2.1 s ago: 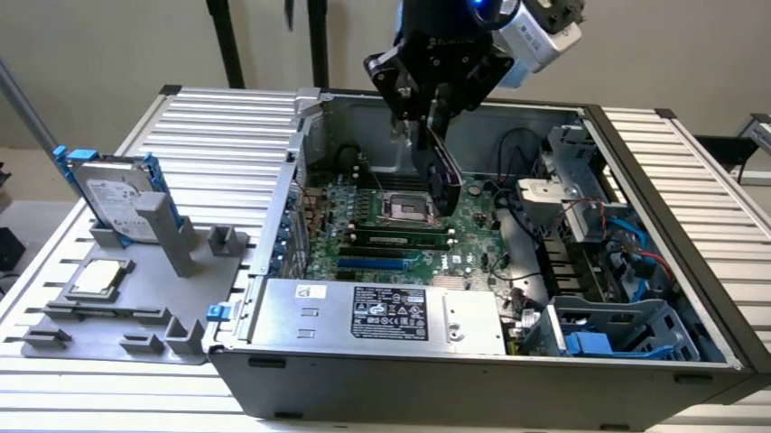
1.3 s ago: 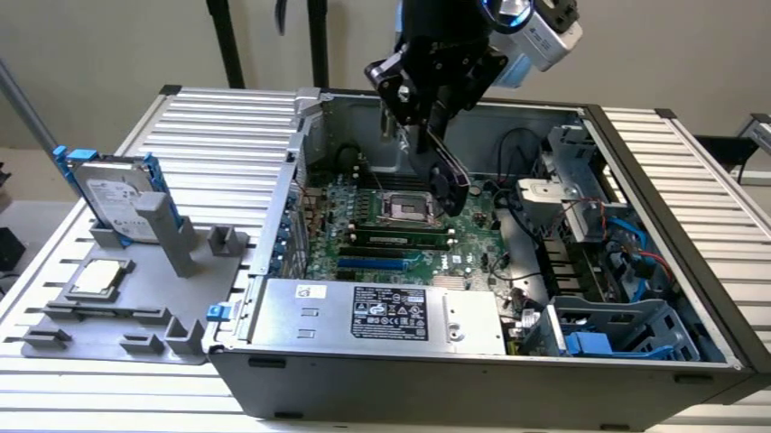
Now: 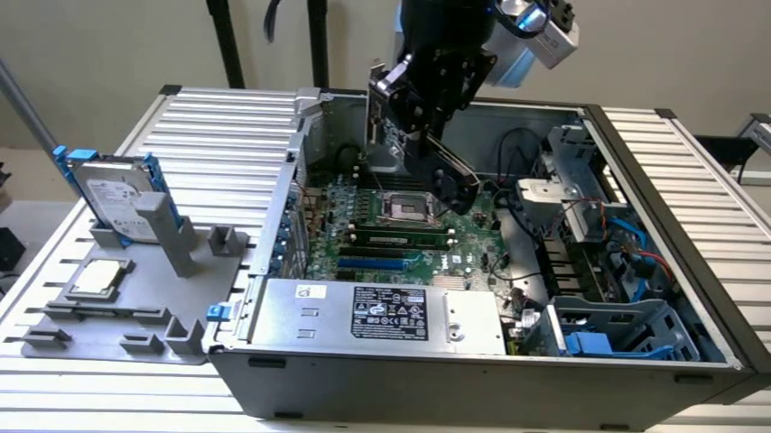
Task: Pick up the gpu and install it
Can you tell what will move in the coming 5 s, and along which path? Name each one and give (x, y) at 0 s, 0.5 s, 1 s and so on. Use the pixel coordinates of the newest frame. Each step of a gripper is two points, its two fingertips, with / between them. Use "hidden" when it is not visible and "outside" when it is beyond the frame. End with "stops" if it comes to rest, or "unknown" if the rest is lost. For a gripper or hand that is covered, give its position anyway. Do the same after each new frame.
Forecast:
graphics card: (422, 166) (420, 166) (418, 166) (417, 166) (416, 166) (415, 166) (413, 167) (411, 168) (410, 171) (406, 177) (403, 184)
gripper: (428, 146)/(416, 152) (426, 147)/(416, 154) (425, 149)/(415, 156) (423, 151)/(415, 158) (422, 152)/(415, 161) (420, 154)/(414, 163) (419, 156)/(414, 165) (418, 158)/(414, 167) (416, 160)/(414, 170) (415, 164)/(414, 174) (413, 171)/(413, 181)

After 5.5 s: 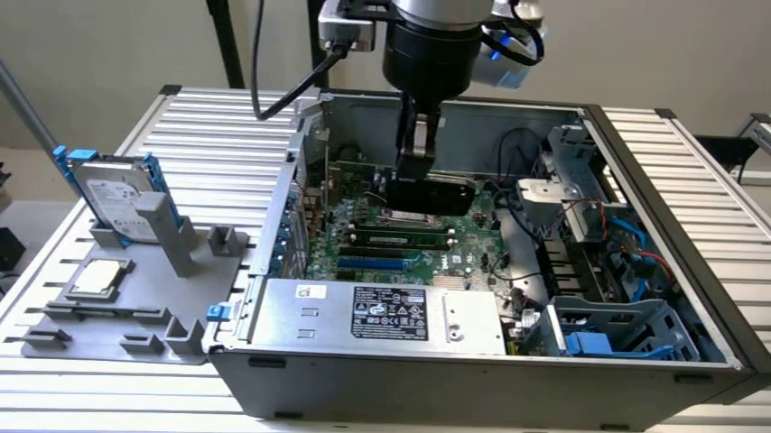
graphics card: (399, 190) (391, 195) (384, 200) (380, 205) (380, 211) (380, 216) (379, 221) (379, 227) (376, 231) (374, 234) (372, 235)
gripper: (406, 178)/(406, 189) (398, 185)/(398, 196) (389, 190)/(388, 201) (385, 194)/(385, 205) (386, 200)/(386, 211) (385, 205)/(385, 216) (385, 211)/(385, 222) (385, 216)/(384, 227) (383, 222)/(383, 233) (380, 225)/(380, 236) (378, 226)/(378, 237)

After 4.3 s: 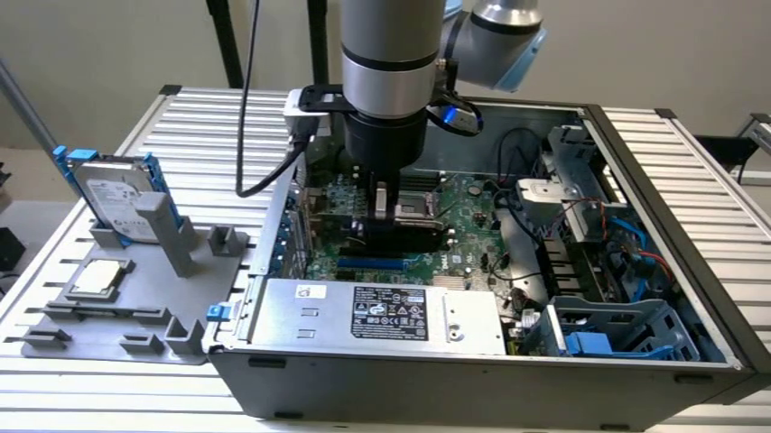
graphics card: (375, 233) (372, 235) (370, 236) (368, 237) (366, 238) (365, 238) (363, 239) stops
gripper: (381, 224)/(381, 235) (379, 226)/(379, 237) (377, 227)/(377, 238) (375, 230)/(375, 240) (375, 230)/(374, 241) (373, 231)/(373, 242) (371, 231)/(371, 242) stops

